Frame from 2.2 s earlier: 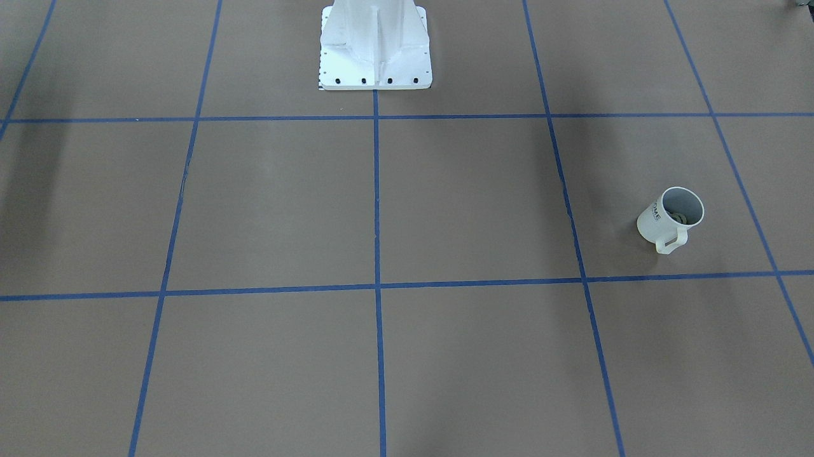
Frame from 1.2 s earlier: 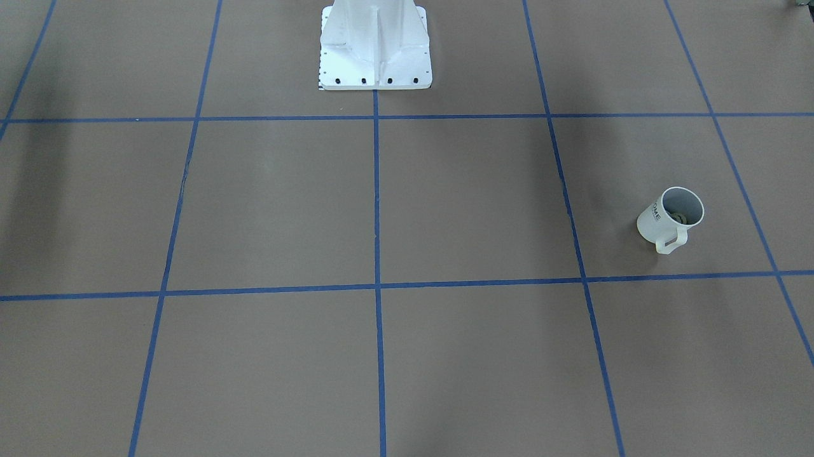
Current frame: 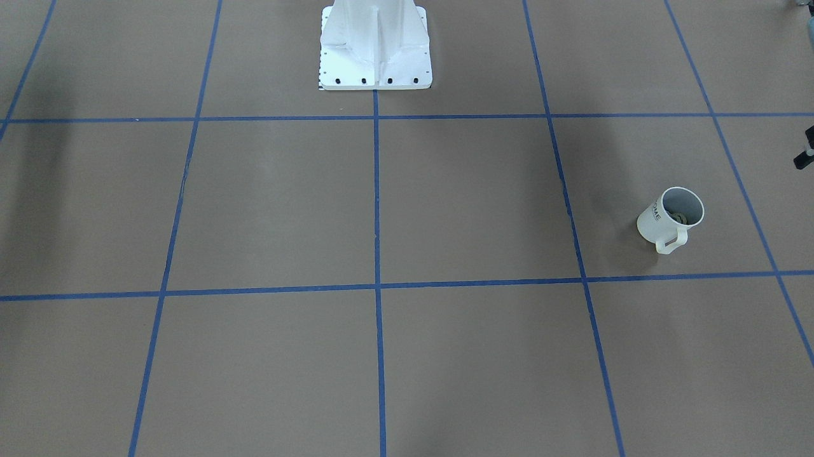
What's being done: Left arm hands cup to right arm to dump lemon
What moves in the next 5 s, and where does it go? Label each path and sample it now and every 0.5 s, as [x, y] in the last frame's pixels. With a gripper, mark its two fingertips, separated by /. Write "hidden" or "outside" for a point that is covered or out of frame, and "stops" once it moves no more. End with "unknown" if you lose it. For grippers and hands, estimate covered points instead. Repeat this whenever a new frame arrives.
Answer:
white HOME mug: [670, 220] [670, 220] [670, 220] [668, 220] [659, 219] [644, 217] [615, 214] [549, 209] [483, 204] [442, 203] [407, 204]
lemon slices: [678, 218] [678, 218] [678, 218] [677, 218] [669, 216] [654, 214] [625, 211] [558, 206] [492, 200] [450, 199] [415, 199]
robot's left gripper: outside/[799, 167] [789, 198]/[742, 192] [734, 215]/[690, 210] [706, 217]/[678, 212] [690, 214]/[689, 214] [679, 208]/[678, 208] [648, 211]/[646, 211] [582, 209]/[581, 209] [483, 192]/[482, 192] [437, 195]/[436, 195] [417, 191]/[415, 191]
robot's right gripper: outside outside outside outside outside outside outside outside [81, 220]/[20, 262] [208, 216]/[159, 259] [303, 201]/[258, 234]

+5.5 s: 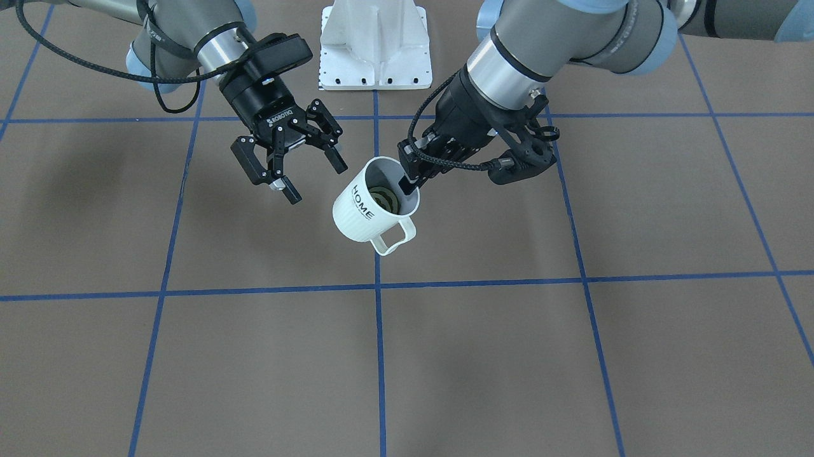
white HOME mug: [375, 204] [366, 195] [356, 187] [346, 180] [340, 175] [337, 172] [334, 169] [326, 173] [316, 179] [305, 186] [207, 183]
lemon slices: [383, 199] [373, 191] [363, 183] [354, 176] [347, 170] [343, 168] [339, 166] [330, 171] [318, 179] [306, 186] hidden
robot's left gripper: [407, 189]/[405, 190] [400, 184]/[398, 184] [385, 172]/[383, 172] [374, 164]/[372, 164] [370, 161]/[369, 161] [365, 157]/[363, 157] [364, 155]/[362, 156] [378, 149]/[350, 150] [437, 155]/[388, 152] [545, 189]/[499, 185] [670, 213]/[624, 205]
robot's right gripper: [343, 177]/[301, 205] [356, 166]/[316, 194] [358, 165]/[317, 193] [357, 167]/[315, 193] [356, 167]/[314, 194] [356, 167]/[314, 193] [358, 167]/[316, 192] [357, 169]/[318, 192] [351, 172]/[312, 195] [306, 202]/[256, 225] [218, 229]/[157, 249]

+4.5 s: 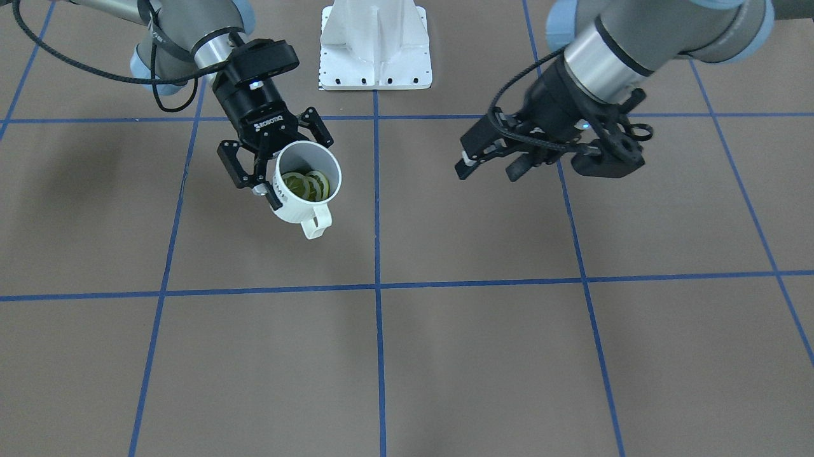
white HOME mug: [305, 187] [204, 183] [103, 179] [2, 175] hidden hidden hidden hidden hidden hidden hidden
robot's left gripper: [548, 190]/[502, 186] [672, 214]/[626, 205] [805, 208]/[750, 195] outside/[809, 178] stops
robot's right gripper: [304, 203]/[254, 226] [216, 229]/[155, 248] [113, 203]/[48, 222] outside outside outside outside outside outside outside outside

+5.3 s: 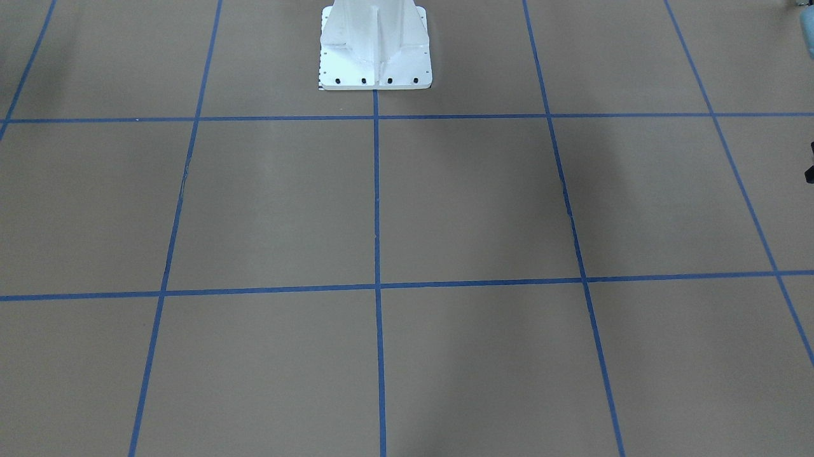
robot's left gripper: outside/[808, 181] outside/[808, 181] outside/[808, 181] outside/[808, 180] outside/[807, 180] outside/[807, 180] outside/[804, 181] outside/[798, 186] [787, 204]/[732, 191] [658, 203]/[608, 188] [580, 190]/[530, 177]
robot's right gripper: outside outside outside outside outside outside outside outside [66, 268]/[5, 302] [228, 271]/[176, 303] [304, 268]/[256, 296]

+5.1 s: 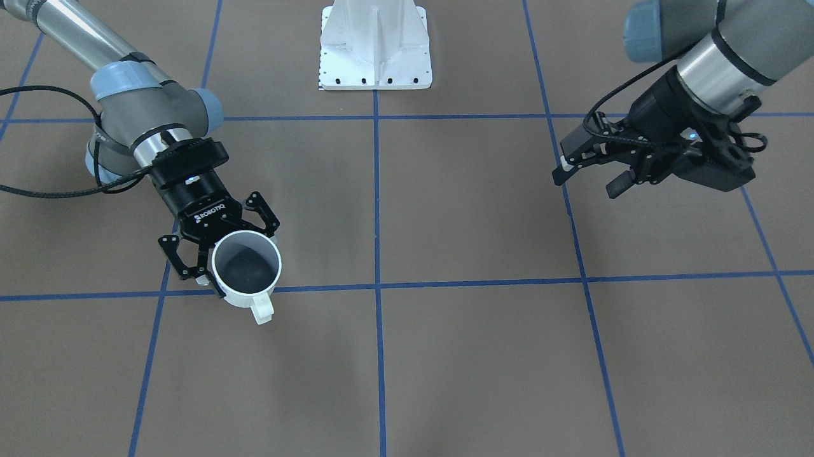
white HOME mug: [246, 272] [302, 262] [355, 253] [366, 239] [375, 228] [376, 226] [376, 225] [375, 225] [374, 226] [378, 230] [383, 233]
robot's left gripper: [572, 188]/[522, 177] [517, 186]/[466, 181] [473, 192]/[421, 192] [453, 194]/[404, 199] [429, 204]/[388, 210] [421, 206]/[390, 211] [408, 210]/[404, 211] [408, 211]/[405, 211] [409, 212]/[407, 213] [411, 214]/[409, 214] [417, 218]/[414, 218]
robot's right gripper: [312, 268]/[265, 294] [361, 260]/[316, 283] [378, 252]/[332, 273] [393, 238]/[347, 255] [401, 230]/[355, 247] [402, 228]/[356, 244] [400, 229]/[354, 245] [400, 226]/[348, 244] [390, 217]/[337, 235] [387, 205]/[334, 222] [376, 182]/[324, 198]

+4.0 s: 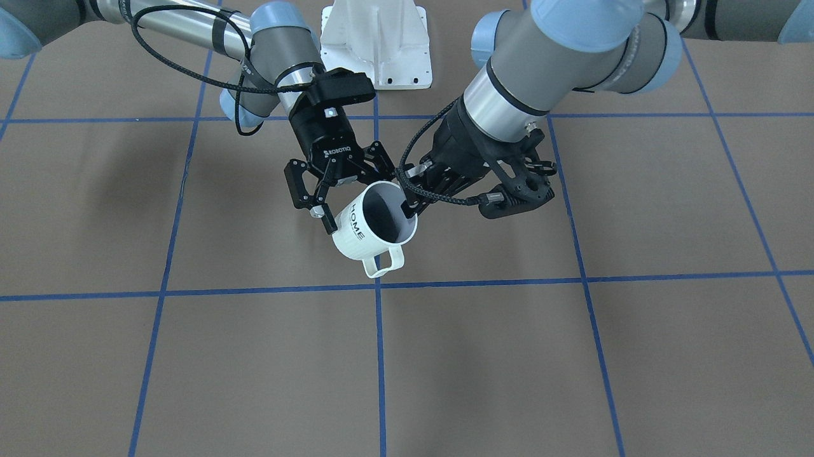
white HOME mug: [374, 226] [378, 230] [382, 233] [389, 238] [410, 243] [485, 237] [560, 231] [612, 225] [634, 221] [655, 217] [661, 216]
robot's left gripper: [409, 212]/[407, 213] [411, 214]/[409, 214] [416, 217]/[413, 218] [427, 226]/[425, 227] [454, 233]/[452, 234] [526, 232]/[524, 232] [616, 217]/[614, 218] [670, 210]/[668, 210] [687, 207]/[685, 207] [690, 208]/[682, 208] [718, 207]/[679, 204]
robot's right gripper: [391, 218]/[338, 236] [387, 206]/[334, 224] [379, 184]/[327, 200] [357, 163]/[301, 180] [328, 200]/[268, 216] [288, 242]/[224, 260] [239, 266]/[172, 285] [171, 265]/[104, 285] [114, 264]/[42, 284] [91, 261]/[19, 281] [47, 259]/outside

